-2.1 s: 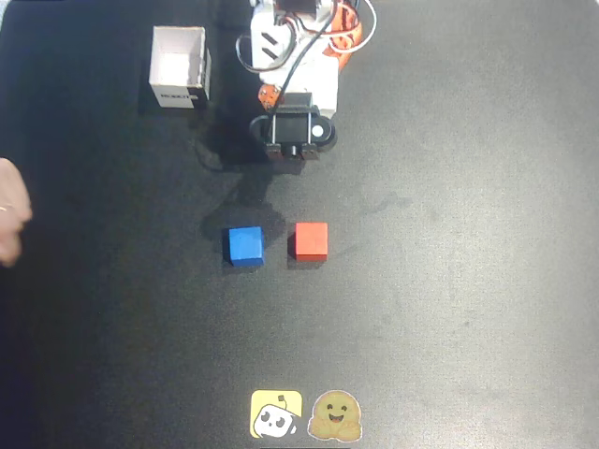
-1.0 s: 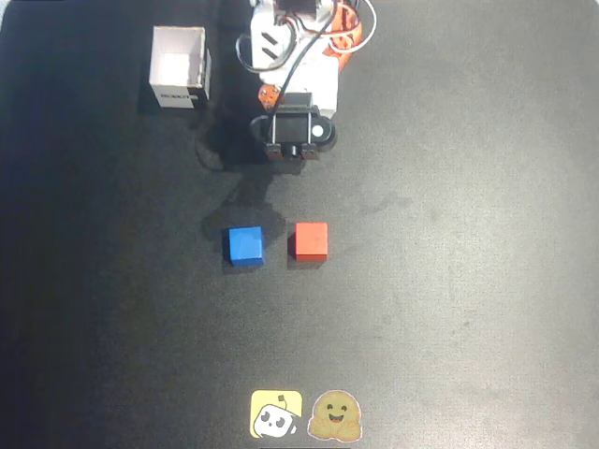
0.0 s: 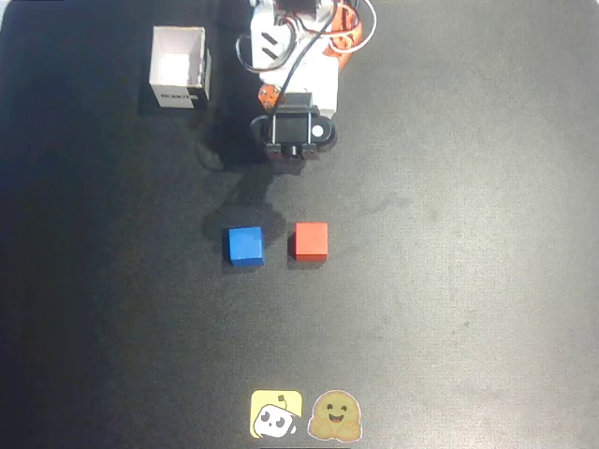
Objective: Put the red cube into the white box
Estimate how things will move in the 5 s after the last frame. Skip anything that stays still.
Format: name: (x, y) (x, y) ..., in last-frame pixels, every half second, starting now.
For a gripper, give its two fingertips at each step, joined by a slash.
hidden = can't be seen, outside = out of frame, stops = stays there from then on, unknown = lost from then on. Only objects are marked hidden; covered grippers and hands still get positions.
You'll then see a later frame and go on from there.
red cube: (312, 241) (312, 241) (312, 241) hidden hidden hidden (312, 241) (312, 241) (312, 241) (312, 241) (301, 233)
gripper: (303, 155)/(303, 155) (302, 149)/(302, 149) (298, 171)/(295, 171) (316, 212)/(303, 213) (320, 236)/(296, 237) (321, 242)/(293, 245) (332, 249)/(304, 252) (336, 253)/(308, 256) (330, 258)/(303, 261) (327, 255)/(307, 257) (323, 245)/(303, 247)

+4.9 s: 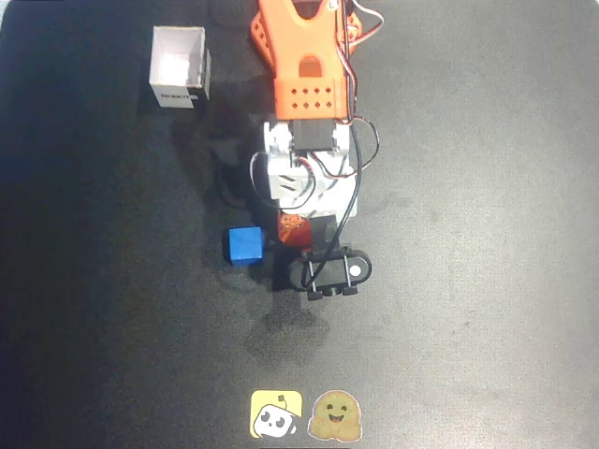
red cube: (312, 238) (257, 216) (203, 195) (170, 166) (153, 132) (145, 91) (141, 52) (149, 32) (154, 29) (175, 28) (175, 28)
gripper: (326, 245)/(307, 247) (292, 231)/(272, 233) (224, 213)/(203, 213) (173, 184)/(151, 181) (171, 159)/(149, 156) (155, 121)/(133, 117) (150, 83)/(128, 77) (155, 69)/(134, 60) (160, 70)/(140, 60) (175, 72)/(156, 61) (176, 72)/(158, 61)

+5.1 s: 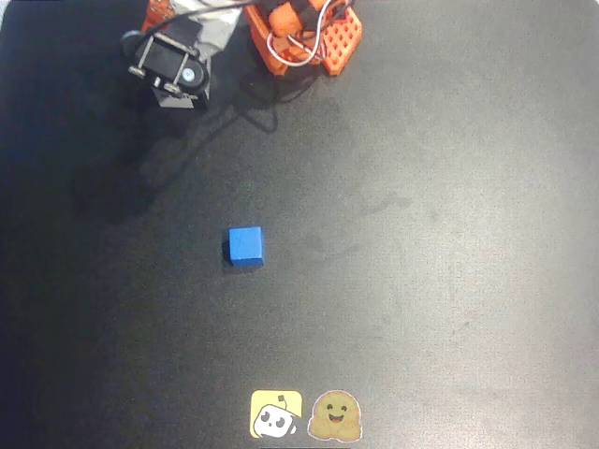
red cube: (175, 28) hidden hidden hidden hidden hidden (176, 76) stops
gripper: (177, 72)/(158, 61) (175, 73)/(147, 57) (173, 73)/(146, 56) (174, 69)/(172, 68) (168, 97)/(168, 97) (239, 141)/(239, 141) (286, 140)/(285, 140) (302, 156)/(302, 156) stops

